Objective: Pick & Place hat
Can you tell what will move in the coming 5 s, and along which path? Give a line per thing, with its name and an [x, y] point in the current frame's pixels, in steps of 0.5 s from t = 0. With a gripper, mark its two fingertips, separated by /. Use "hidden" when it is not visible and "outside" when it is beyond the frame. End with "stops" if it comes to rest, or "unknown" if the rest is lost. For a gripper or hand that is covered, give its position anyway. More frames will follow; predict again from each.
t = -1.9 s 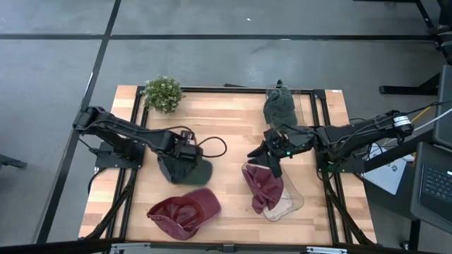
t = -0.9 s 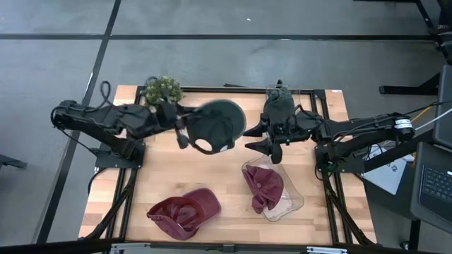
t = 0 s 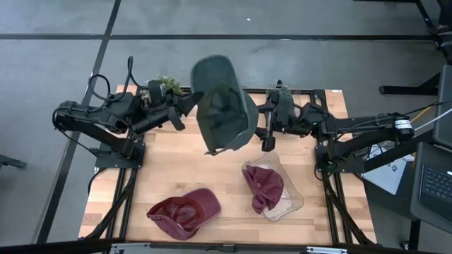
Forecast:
dark green cap: [223, 106] [222, 100] [224, 103] [226, 106] [231, 118] [238, 129] [236, 123] [230, 119] [226, 114] [225, 110] [226, 108]
robot's left gripper: [203, 92]/[203, 92] [202, 88]/[202, 88] [210, 91]/[210, 92] [209, 93]/[210, 94] [195, 90]/[198, 95] [202, 104]/[206, 113] [226, 123]/[230, 133] [235, 132]/[238, 142] [229, 119]/[232, 128] [227, 119]/[229, 128] [223, 118]/[225, 124]
robot's right gripper: [242, 125]/[244, 110] [243, 124]/[246, 100] [241, 127]/[240, 107] [239, 118]/[239, 117] [239, 122]/[239, 122] [246, 125]/[246, 125] [242, 125]/[242, 125] [233, 123]/[233, 123] [228, 114]/[228, 114] [227, 110]/[227, 110] [226, 110]/[226, 110]

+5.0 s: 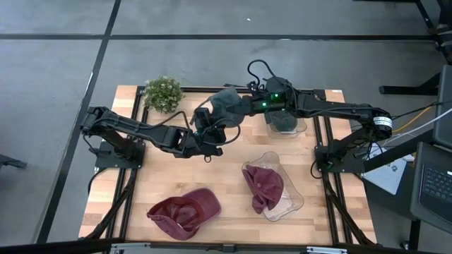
dark green cap: [226, 108] [227, 116] [219, 123] [211, 131] [203, 138] [203, 147] [206, 138] [208, 143] [211, 142] [218, 143] [221, 142]
robot's left gripper: [223, 118]/[225, 124] [224, 129]/[224, 129] [218, 138]/[218, 138] [203, 130]/[203, 130] [202, 132]/[202, 132] [212, 133]/[212, 133] [213, 132]/[213, 132] [217, 132]/[217, 132] [217, 132]/[217, 132] [208, 133]/[209, 135] [200, 127]/[205, 128]
robot's right gripper: [226, 110]/[226, 110] [227, 112]/[227, 112] [227, 120]/[227, 118] [230, 131]/[226, 124] [227, 135]/[223, 126] [226, 135]/[222, 125] [218, 139]/[216, 128] [214, 138]/[210, 126] [212, 133]/[211, 129] [214, 134]/[214, 133] [220, 141]/[220, 140]

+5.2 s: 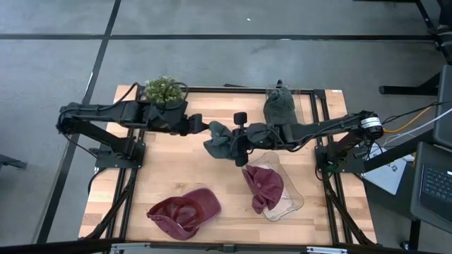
dark green cap: [221, 141] [220, 140] [219, 139] [219, 137] [216, 138] [211, 141] [207, 144] [215, 144] [216, 143] [218, 142] [244, 116]
robot's left gripper: [203, 128]/[208, 127] [212, 129]/[218, 128] [210, 131]/[216, 129] [214, 129]/[217, 128] [212, 125]/[213, 125] [202, 124]/[203, 124] [208, 127]/[208, 128] [216, 128]/[216, 129] [214, 128]/[215, 130] [212, 123]/[214, 129] [208, 121]/[211, 129]
robot's right gripper: [221, 137]/[221, 136] [220, 133]/[220, 132] [218, 132]/[218, 131] [218, 131]/[218, 130] [218, 137]/[218, 132] [216, 144]/[216, 133] [213, 140]/[213, 122] [214, 141]/[213, 124] [213, 134]/[213, 133] [215, 133]/[215, 132] [241, 108]/[242, 108]

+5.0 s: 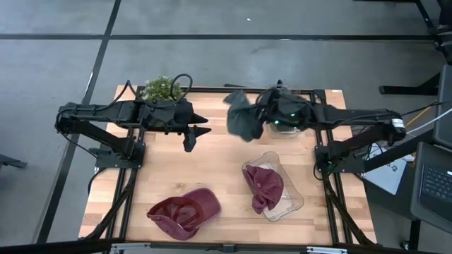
dark green cap: [244, 116] [282, 102] [289, 105] [291, 106] [288, 107] [281, 107] [274, 107] stops
robot's left gripper: [208, 121]/[211, 129] [204, 121]/[208, 129] [203, 114]/[207, 122] stops
robot's right gripper: [241, 108]/[242, 108] [284, 87]/[285, 87] [300, 95]/[300, 95] [307, 96]/[307, 95] [296, 98]/[297, 97] [283, 95]/[283, 95] [277, 96]/[277, 96] [280, 99]/[281, 99] [271, 95]/[278, 91] [282, 91]/[288, 87] [278, 100]/[278, 100]

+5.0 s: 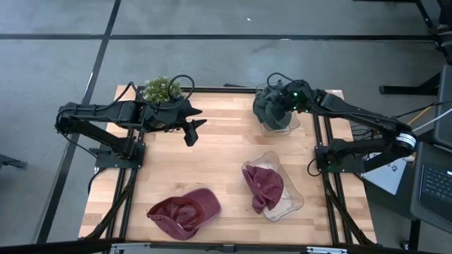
maroon cap: [184, 213] [184, 213] [184, 213] [184, 213] [184, 213] [184, 213] [184, 213] [187, 204] [199, 164] [208, 131] [213, 124]
robot's left gripper: [202, 112]/[206, 120] [203, 114]/[207, 122] [204, 118]/[207, 126] [199, 154]/[198, 162] [181, 212]/[177, 220] [177, 225]/[173, 234] [179, 223]/[176, 231] [176, 218]/[176, 219] [187, 169]/[187, 169] [195, 118]/[195, 118] [225, 109]/[225, 110]
robot's right gripper: [278, 100]/[278, 100] [272, 107]/[273, 106] [268, 103]/[271, 99] [267, 119]/[267, 111] [266, 124]/[266, 116] [267, 126]/[267, 118] [268, 126]/[267, 119] [268, 127]/[268, 119] [268, 127]/[268, 119] [258, 118]/[257, 108] [246, 124]/[244, 111]

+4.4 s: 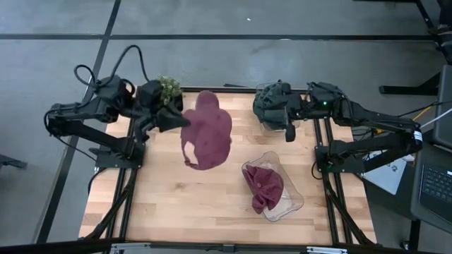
maroon cap: [208, 132] [212, 126] [216, 119] [219, 116] [221, 115] [223, 115] [230, 119] [237, 122] [238, 122] [239, 122] [241, 124]
robot's left gripper: [191, 123]/[191, 123] [221, 108]/[221, 108] [220, 105]/[220, 105] [217, 97]/[217, 97] [217, 98]/[217, 98] [220, 100]/[220, 101] [216, 99]/[219, 106] [210, 97]/[215, 107] [232, 103]/[237, 113] [237, 109]/[242, 119] [232, 107]/[237, 115]
robot's right gripper: [261, 119]/[260, 109] [248, 123]/[245, 112] [246, 127]/[242, 109] [237, 118]/[239, 105] [234, 110]/[239, 99] [234, 106]/[235, 103] [236, 107]/[236, 106] [240, 110]/[241, 109] [240, 110]/[241, 109] [241, 112]/[241, 110] [240, 114]/[241, 113]

